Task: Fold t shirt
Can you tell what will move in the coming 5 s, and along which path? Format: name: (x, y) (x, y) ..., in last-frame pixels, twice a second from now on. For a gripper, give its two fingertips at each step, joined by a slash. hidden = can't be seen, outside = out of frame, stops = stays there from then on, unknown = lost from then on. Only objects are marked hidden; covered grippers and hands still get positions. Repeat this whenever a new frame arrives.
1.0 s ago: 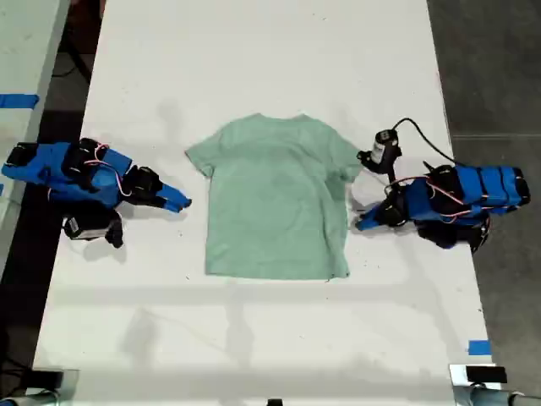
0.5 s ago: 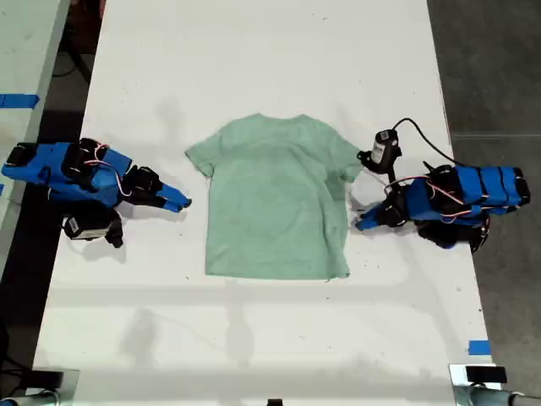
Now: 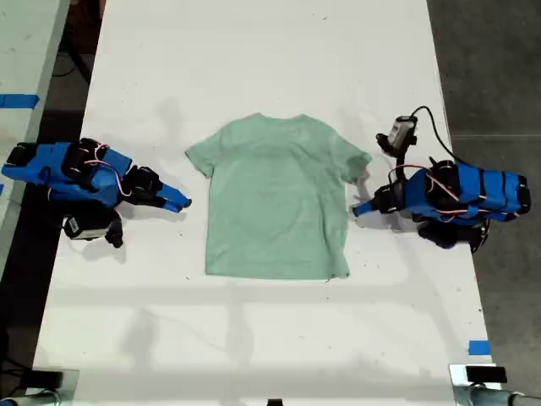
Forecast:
robot's right gripper: (365, 211)/(360, 211) (365, 210)/(363, 210) (365, 210)/(364, 210) (365, 211)/(364, 211) (365, 211)/(364, 211) (365, 186)/(361, 187) (378, 160)/(361, 153) (375, 160)/(374, 160) (329, 129)/(328, 129) (284, 161)/(271, 166) (350, 182)/(348, 182)

